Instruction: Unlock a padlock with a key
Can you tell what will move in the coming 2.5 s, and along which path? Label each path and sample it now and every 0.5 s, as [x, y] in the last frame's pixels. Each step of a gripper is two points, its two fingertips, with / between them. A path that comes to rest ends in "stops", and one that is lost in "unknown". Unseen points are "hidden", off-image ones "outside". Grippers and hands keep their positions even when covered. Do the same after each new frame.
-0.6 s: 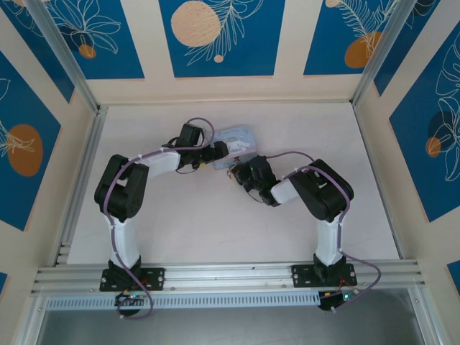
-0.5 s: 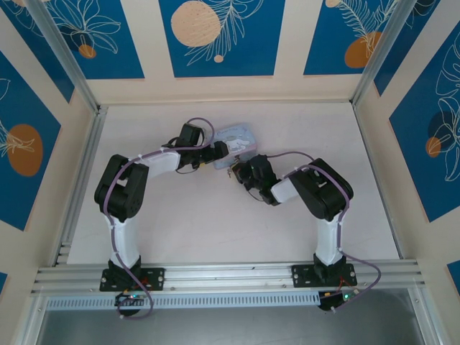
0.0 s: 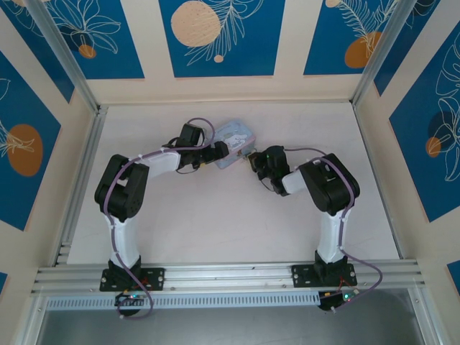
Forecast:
robot's left gripper: [207, 158]/[226, 151] [207, 158]/[226, 151] [199, 156]/[220, 151] [163, 145]/[189, 143] [126, 166]/[153, 163] [128, 167]/[154, 166]
robot's right gripper: [252, 156]/[252, 156] [266, 165]/[266, 165] [276, 161]/[286, 179] [308, 151]/[328, 168] [312, 163]/[337, 172] [300, 165]/[324, 170]

